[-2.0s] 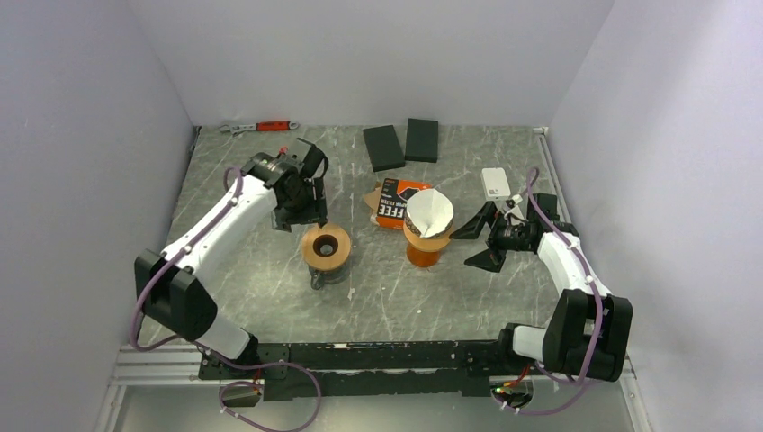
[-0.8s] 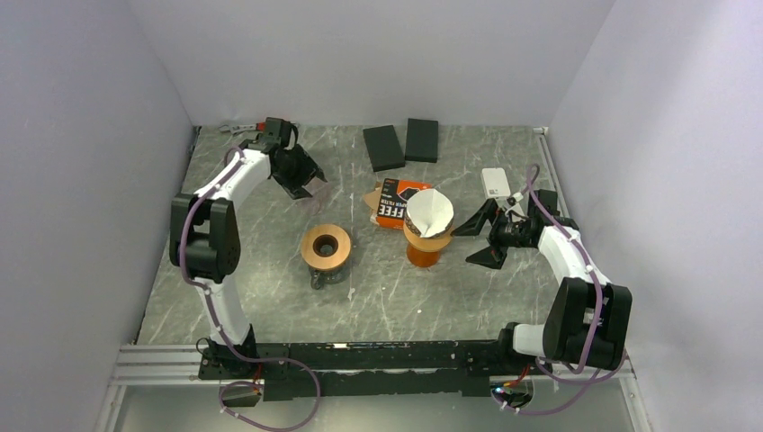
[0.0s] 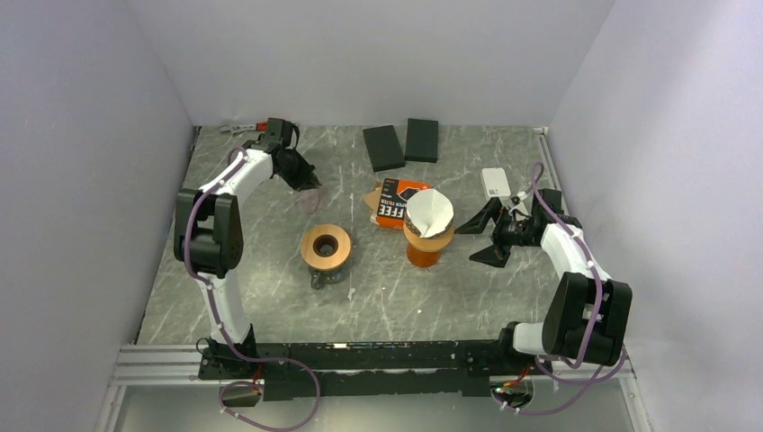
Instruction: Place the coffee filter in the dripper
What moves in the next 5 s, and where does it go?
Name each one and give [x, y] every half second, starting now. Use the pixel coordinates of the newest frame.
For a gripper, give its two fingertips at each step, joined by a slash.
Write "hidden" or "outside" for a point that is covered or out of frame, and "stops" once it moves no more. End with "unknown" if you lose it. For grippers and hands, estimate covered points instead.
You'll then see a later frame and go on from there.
clear glass dripper cone: [312, 198] [297, 180] [292, 184] [293, 195] [298, 213] [304, 232] [303, 239] [300, 237] [304, 237] [309, 236] [312, 237]
robot's left gripper: [319, 185]/[319, 185] [306, 169]/[306, 169] [302, 175]/[302, 175] [309, 199]/[309, 199] [323, 216]/[323, 216] [327, 230]/[327, 230] [319, 241]/[319, 241] [319, 238]/[319, 238] [324, 240]/[324, 240] stops

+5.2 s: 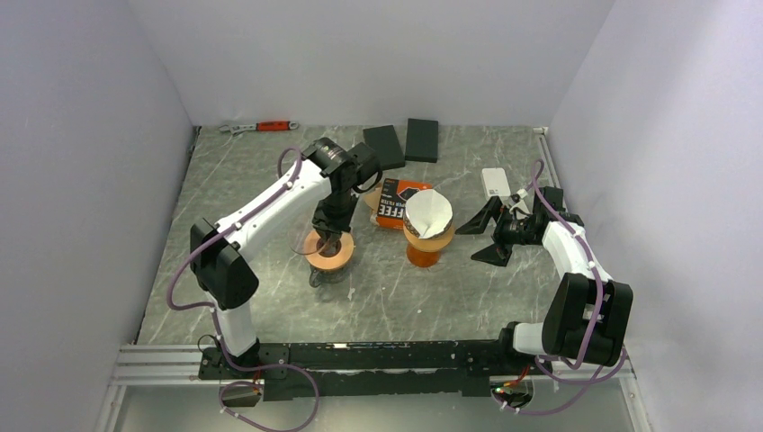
clear glass dripper cone: [314, 237] [315, 237] [316, 236] [316, 236] [316, 236] [316, 236] [317, 236] [322, 236] [326, 236] stops
robot's left gripper: [329, 243]/[330, 244] [327, 239]/[336, 242] [327, 233]/[345, 238] [324, 216]/[349, 219] [287, 207]/[311, 196] [267, 238]/[289, 223] [286, 251]/[297, 239] [291, 246]/[296, 241] [294, 245]/[300, 238] [285, 236]/[295, 226] [299, 233]/[307, 226]
robot's right gripper: [457, 232]/[472, 255] [457, 232]/[472, 256] [458, 229]/[474, 252] [488, 172]/[511, 193] [415, 140]/[443, 148] [325, 192]/[352, 187] [324, 218]/[342, 213] [335, 228]/[344, 226] [340, 233]/[347, 231] [340, 231]/[350, 229] [344, 219]/[353, 218]

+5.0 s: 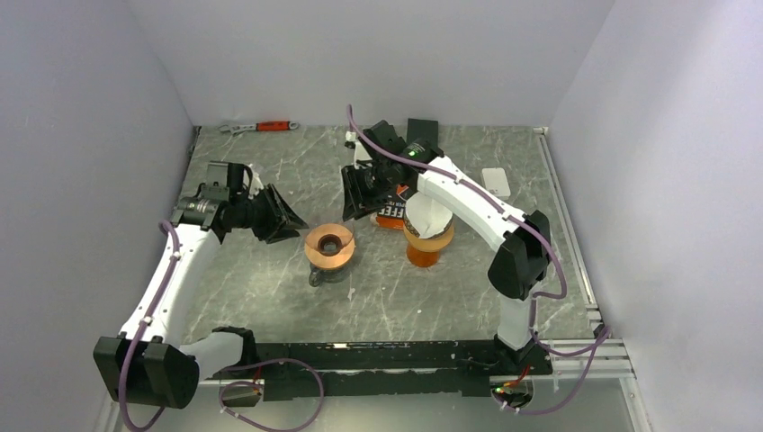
orange coffee filter box: [403, 204] [403, 204] [403, 204] [403, 204] [403, 204] [403, 204] [403, 204] [402, 204] [391, 203] [376, 206] [376, 206]
brown paper coffee filter: [381, 202] [381, 202] [381, 202] [381, 202] [381, 202] [381, 202] [381, 202] [380, 202] [370, 203] [352, 206] [352, 206]
robot's left gripper: [298, 232]/[306, 225] [302, 238]/[306, 235] [303, 238]/[306, 236] [305, 238]/[307, 236] [297, 242]/[309, 234] [283, 213]/[303, 202] [290, 187]/[308, 174] [302, 190]/[315, 174] [309, 203]/[318, 189] [327, 210]/[333, 198] [334, 205]/[339, 197]
robot's right gripper: [343, 220]/[353, 218] [347, 224]/[352, 223] [348, 224]/[351, 224] [349, 224]/[351, 224] [347, 225]/[356, 223] [347, 184]/[376, 180] [427, 160]/[454, 171] [427, 191]/[446, 209] [397, 186]/[410, 201] [387, 191]/[400, 206] [387, 193]/[401, 208]

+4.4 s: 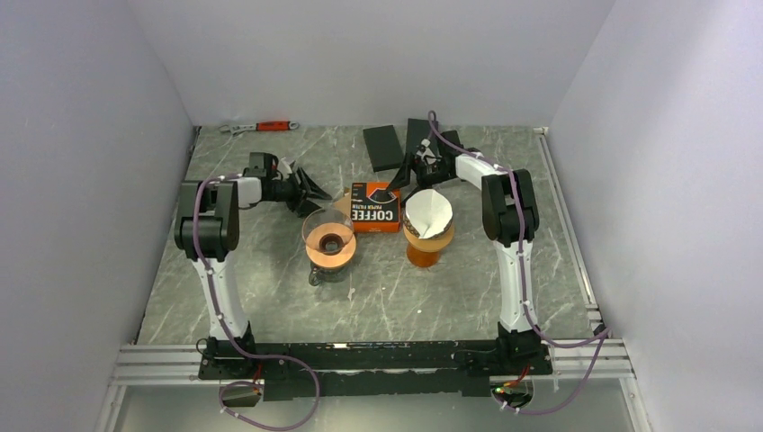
brown paper coffee filter: [352, 206] [352, 206] [352, 206] [352, 206] [351, 206] [349, 206] [331, 196] [314, 166] [304, 148] [307, 156] [309, 160]
robot's left gripper: [324, 210]/[331, 198] [333, 206]/[338, 198] [341, 203]/[341, 203] [329, 204]/[335, 196] [337, 205]/[342, 200] [336, 210]/[336, 210] [311, 192]/[311, 192] [293, 155]/[293, 155] [282, 133]/[282, 133] [286, 149]/[286, 149] [292, 149]/[292, 149]
robot's right gripper: [387, 191]/[400, 205] [387, 193]/[401, 208] [389, 195]/[402, 209] [395, 195]/[409, 209] [395, 197]/[410, 211] [396, 197]/[411, 211] [412, 177]/[434, 191] [428, 136]/[452, 148] [382, 139]/[412, 130] [324, 176]/[347, 152] [314, 179]/[330, 163]

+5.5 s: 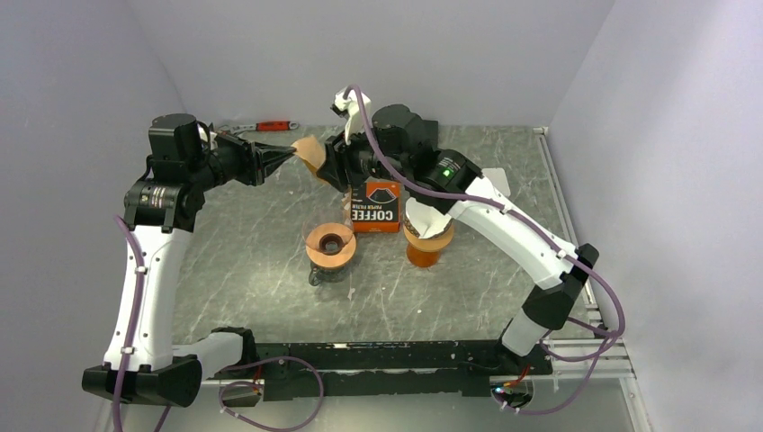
brown paper coffee filter: [311, 156] [310, 155] [310, 155] [306, 169] [317, 179] [342, 174] [347, 174] [340, 183] [337, 188] [332, 195] [329, 198]
robot's left gripper: [294, 148]/[294, 148] [293, 147]/[293, 147] [294, 151]/[294, 151] [292, 162]/[291, 141] [268, 174]/[279, 138] [240, 173]/[266, 153] [277, 188]/[299, 163] [320, 194]/[344, 178] [319, 197]/[334, 190] [316, 201]/[316, 201] [319, 199]/[319, 199]
robot's right gripper: [317, 173]/[329, 162] [316, 169]/[326, 160] [319, 165]/[320, 164] [318, 163]/[318, 163] [324, 172]/[324, 172] [350, 173]/[350, 173] [358, 165]/[358, 165] [345, 179]/[345, 179] [343, 181]/[343, 181] [342, 188]/[342, 188] [323, 198]/[335, 195]

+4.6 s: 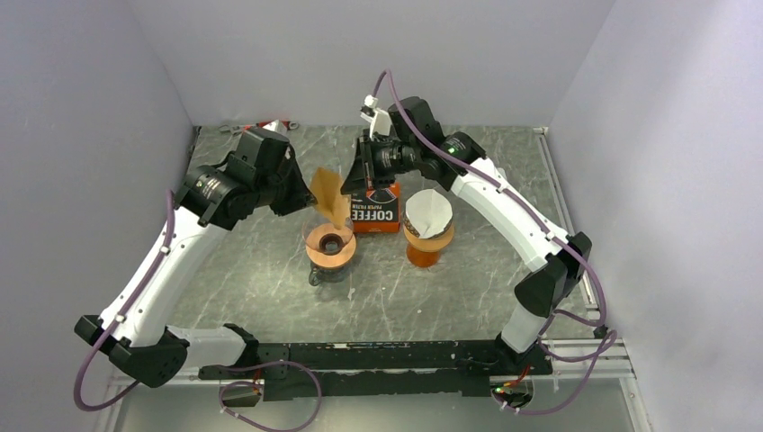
brown paper coffee filter: [330, 197] [328, 199] [324, 200] [324, 212] [325, 225] [325, 221] [325, 222] [327, 229] stops
robot's left gripper: [316, 200]/[316, 200] [319, 199]/[319, 199] [306, 203]/[306, 203] [305, 213]/[305, 213] [307, 229]/[307, 229] [307, 221]/[307, 221] [306, 227]/[306, 227] [310, 235]/[310, 235] [307, 236]/[307, 236] [309, 234]/[310, 233] [297, 225]/[320, 212]
robot's right gripper: [340, 191]/[342, 191] [321, 199]/[336, 193] [340, 202]/[355, 196] [334, 208]/[352, 200] [336, 211]/[353, 203] [337, 213]/[355, 206] [340, 213]/[357, 207] [338, 222]/[353, 216] [345, 227]/[358, 222] [343, 230]/[357, 224] [341, 231]/[355, 225]

